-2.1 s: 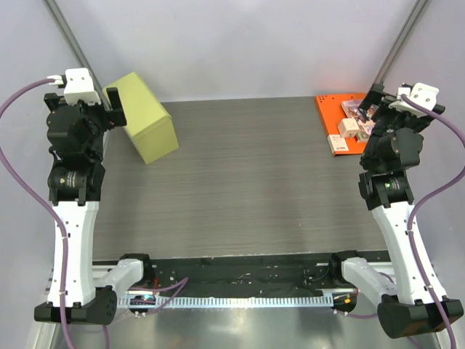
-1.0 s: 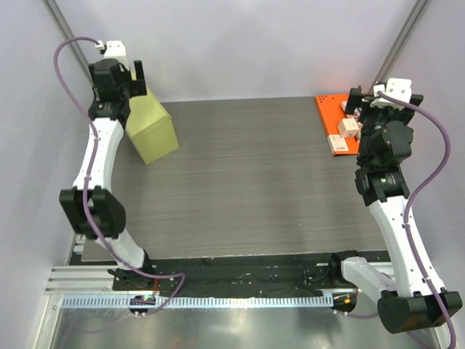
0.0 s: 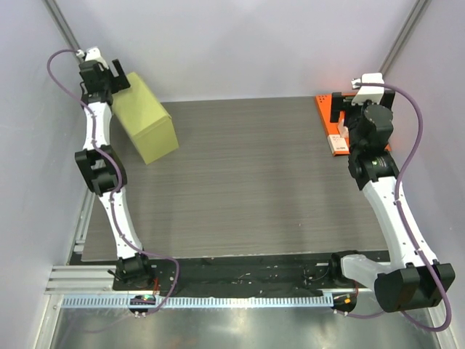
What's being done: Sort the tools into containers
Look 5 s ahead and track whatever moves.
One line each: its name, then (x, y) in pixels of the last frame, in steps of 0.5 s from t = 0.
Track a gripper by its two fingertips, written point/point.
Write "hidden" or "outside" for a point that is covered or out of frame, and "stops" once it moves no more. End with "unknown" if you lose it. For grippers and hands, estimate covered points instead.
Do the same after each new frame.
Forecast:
yellow-green drawer cabinet: (142, 119) (142, 119) (142, 119) (142, 119) (143, 119) (149, 118) (158, 114) (160, 114) (172, 110) (184, 105) (186, 105)
robot's left gripper: (104, 85)/(126, 78) (111, 81)/(129, 76) (119, 81)/(136, 79) (106, 83)/(126, 78) (108, 86)/(127, 83) (122, 101)/(138, 101) (137, 112)/(150, 113) (153, 140)/(165, 144) (169, 143)/(180, 147) (216, 156)/(225, 164) (187, 119)/(200, 127)

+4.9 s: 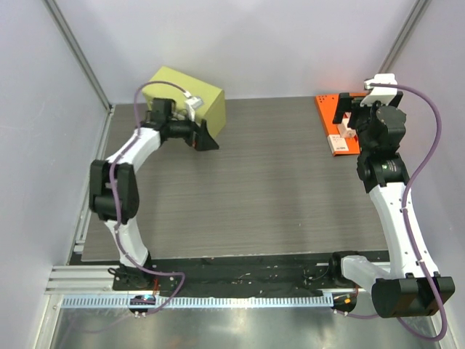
yellow-green drawer cabinet: (186, 105) (187, 105) (187, 105) (187, 105) (188, 108) (209, 117) (229, 123) stops
robot's left gripper: (208, 138)/(218, 146) (147, 89)/(166, 91) (138, 88)/(157, 85) (148, 81)/(163, 81) (154, 95)/(162, 93) (170, 111)/(176, 111) (177, 109)/(186, 111) (169, 81)/(184, 84) (193, 96)/(205, 97) (191, 107)/(203, 108) (193, 119)/(204, 119)
robot's right gripper: (341, 101)/(375, 100) (339, 101)/(373, 99) (339, 101)/(372, 100) (345, 103)/(377, 103) (343, 103)/(375, 103) (339, 103)/(370, 102) (329, 104)/(359, 102) (286, 136)/(311, 128) (271, 137)/(293, 128) (267, 135)/(288, 127) (267, 134)/(289, 126)

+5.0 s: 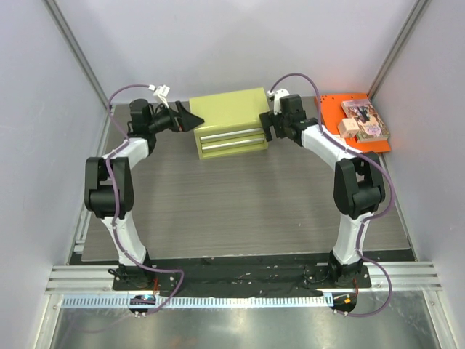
yellow-green drawer cabinet: (230, 123) (230, 123) (230, 123) (230, 123) (237, 130) (253, 137) (255, 139) (256, 139) (255, 139) (236, 142) (233, 142)
robot's left gripper: (193, 119)/(204, 120) (186, 95)/(199, 97) (190, 91)/(202, 93) (201, 101)/(209, 102) (207, 118)/(213, 118) (225, 133)/(230, 135) (184, 114)/(199, 116) (166, 139)/(183, 143) (162, 143)/(180, 147) stops
robot's right gripper: (267, 134)/(289, 126) (271, 128)/(294, 119) (256, 140)/(277, 128) (258, 137)/(279, 126) (262, 134)/(284, 124) (293, 120)/(319, 114) (303, 117)/(326, 118) (291, 112)/(308, 119) (284, 115)/(300, 121) (260, 139)/(275, 141) (258, 160)/(273, 159)

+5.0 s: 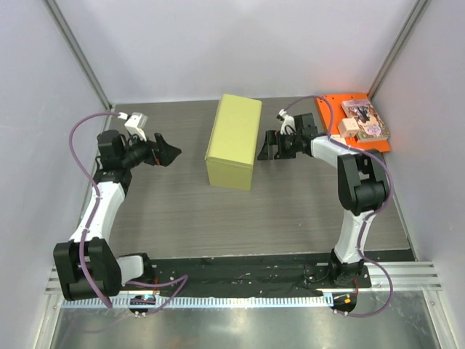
yellow-green drawer cabinet: (233, 142) (229, 142) (218, 143) (217, 143) (217, 143) (210, 139) stops
robot's left gripper: (161, 145)/(180, 149) (153, 142)/(172, 146) (150, 137)/(169, 141) (163, 120)/(181, 125) (170, 120)/(188, 125) (176, 122)/(193, 127) (184, 116)/(204, 123) (193, 123)/(215, 132) (198, 124)/(220, 135) (202, 124)/(224, 137) (205, 124)/(226, 138)
robot's right gripper: (258, 159)/(274, 158) (245, 175)/(261, 168) (226, 178)/(241, 169) (247, 158)/(261, 161) (237, 150)/(247, 157) (226, 142)/(236, 148) (236, 148)/(243, 157) (232, 137)/(236, 146) (226, 140)/(229, 147) (226, 140)/(227, 146) (224, 141)/(224, 143)

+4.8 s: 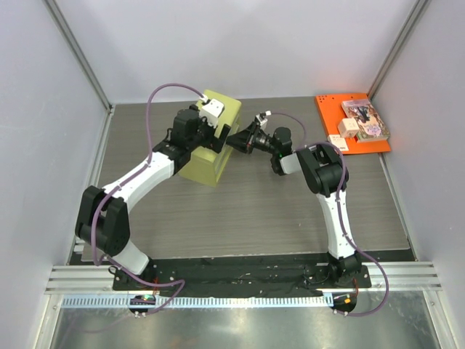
robot's left gripper: (204, 124)/(226, 138) (205, 124)/(226, 138) (206, 124)/(227, 138) (208, 123)/(229, 138) (206, 123)/(227, 137) (205, 123)/(227, 137) (201, 122)/(224, 134) (174, 114)/(198, 122) (170, 120)/(195, 128) (135, 126)/(163, 131) (93, 132)/(124, 130)
robot's right gripper: (225, 140)/(224, 143) (223, 141)/(223, 143) (227, 143)/(227, 144) (233, 145)/(233, 146) (246, 148)/(246, 150) (249, 149)/(250, 151) (244, 146)/(245, 147) (225, 142)/(226, 143) (214, 158)/(226, 162) (271, 147)/(293, 142) (340, 126)/(374, 125)

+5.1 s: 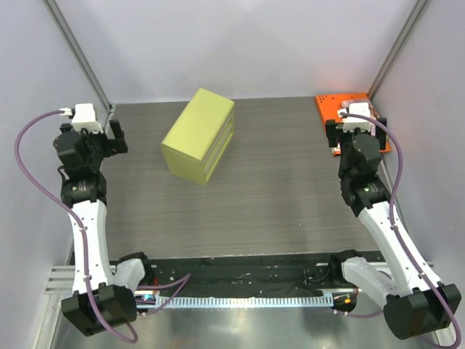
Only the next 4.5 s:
robot's left gripper: (90, 133)/(121, 131) (49, 110)/(86, 106) stops
robot's right gripper: (343, 125)/(377, 124) (388, 74)/(429, 78) (383, 71)/(424, 74) stops

